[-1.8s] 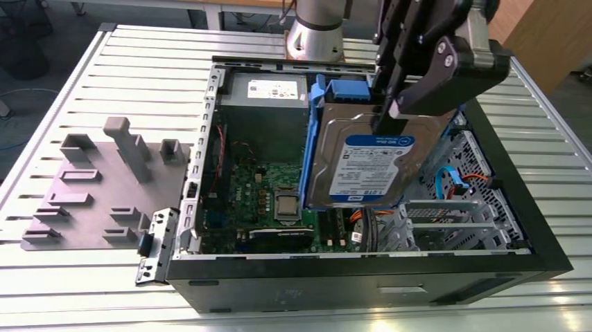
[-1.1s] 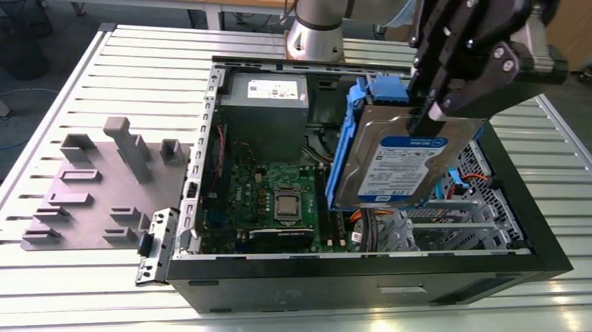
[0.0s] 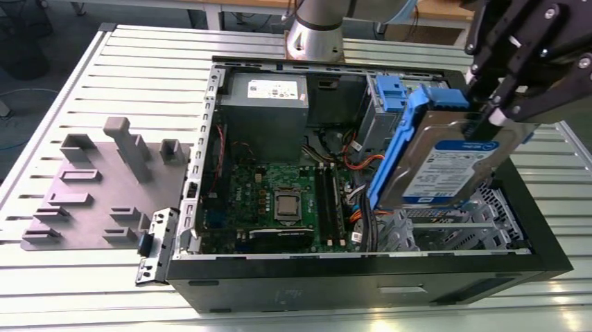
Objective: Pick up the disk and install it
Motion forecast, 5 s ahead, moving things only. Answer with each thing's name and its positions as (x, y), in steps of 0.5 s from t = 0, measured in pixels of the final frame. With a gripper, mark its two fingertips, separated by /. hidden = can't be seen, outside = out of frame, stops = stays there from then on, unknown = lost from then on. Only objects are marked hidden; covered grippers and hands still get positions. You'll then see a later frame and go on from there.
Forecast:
hard disk in blue caddy: (446, 155) (463, 157) (474, 160) (480, 164) (483, 167) (483, 168) (482, 169) (481, 171) (478, 174) (474, 178) (470, 182)
gripper: (465, 113)/(477, 133) (487, 115)/(500, 135) (497, 120)/(510, 140) (504, 124)/(517, 143) (508, 127)/(521, 146) (508, 127)/(522, 147) (507, 131)/(520, 150) (507, 132)/(519, 151) (504, 136)/(516, 155) (499, 142)/(511, 161) (493, 148)/(505, 167)

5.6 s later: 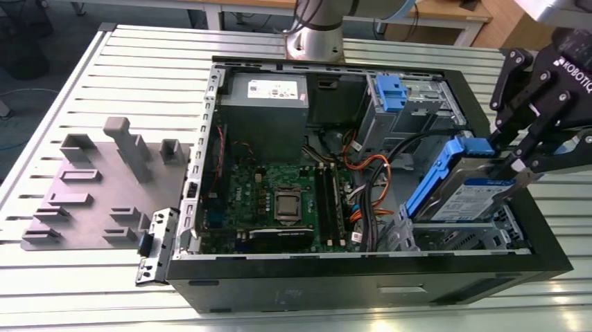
hard disk in blue caddy: (465, 186) (461, 190) (458, 193) (455, 196) (452, 198) (449, 201) (447, 203) (444, 207) (442, 209) stops
gripper: (488, 155)/(498, 173) (483, 160)/(493, 178) (479, 165)/(488, 183) (475, 169)/(484, 187) (470, 174)/(479, 192) (467, 178)/(475, 196) (465, 180)/(473, 198) (464, 180)/(473, 199) (464, 178)/(475, 201) (464, 178)/(475, 201) (463, 173)/(478, 205)

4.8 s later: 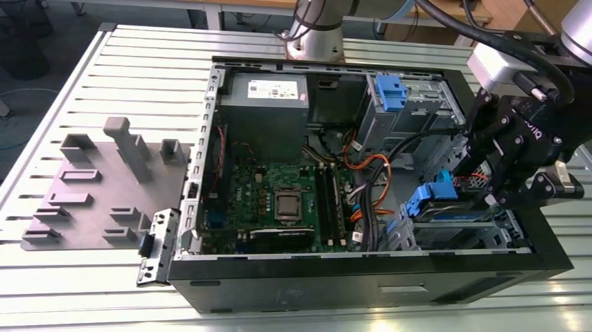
gripper: (463, 175)/(476, 203) (461, 170)/(477, 202) (462, 169)/(478, 201) (463, 172)/(478, 204) (462, 177)/(477, 209) (460, 179)/(475, 211) (460, 180)/(475, 212) (461, 185)/(472, 207) (462, 187)/(470, 205) (467, 182)/(476, 200) (473, 175)/(482, 194)

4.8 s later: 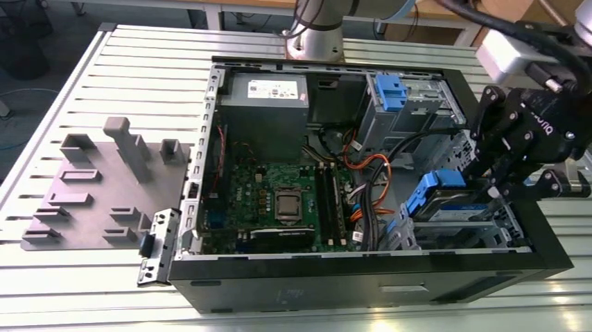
hard disk in blue caddy: (446, 205) (449, 203) (449, 203) (445, 207) (440, 214) (435, 220) stops
gripper: (470, 178)/(479, 197) (473, 175)/(482, 193) (473, 175)/(482, 193) (475, 173)/(485, 191) (482, 165)/(493, 183) (482, 164)/(493, 184) (481, 161)/(495, 186) (477, 164)/(490, 189) (472, 169)/(484, 193) (467, 173)/(480, 197) (465, 176)/(477, 200)

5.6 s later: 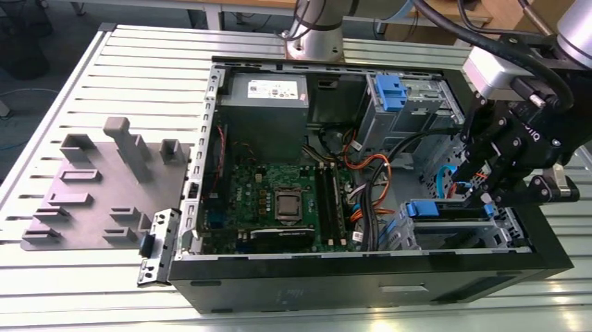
gripper: (462, 179)/(474, 203) (462, 180)/(474, 203) (462, 180)/(474, 203) (463, 180)/(475, 203) (466, 179)/(478, 202) (460, 178)/(472, 200) (460, 178)/(472, 201) (460, 179)/(471, 200) (464, 187)/(467, 192) stops

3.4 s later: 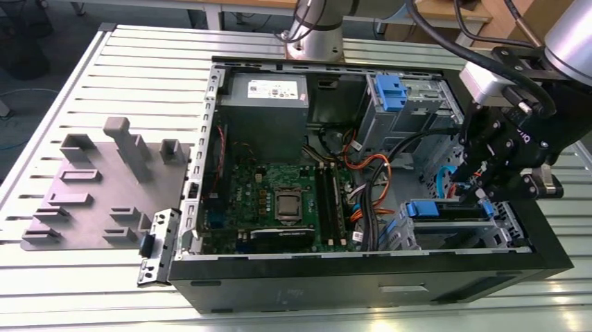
gripper: (460, 179)/(471, 200) (463, 185)/(468, 194) (464, 188)/(466, 192) (464, 191)/(467, 195) (461, 192)/(463, 197) (461, 193)/(463, 198) (460, 192)/(462, 196) (460, 196)/(462, 200) stops

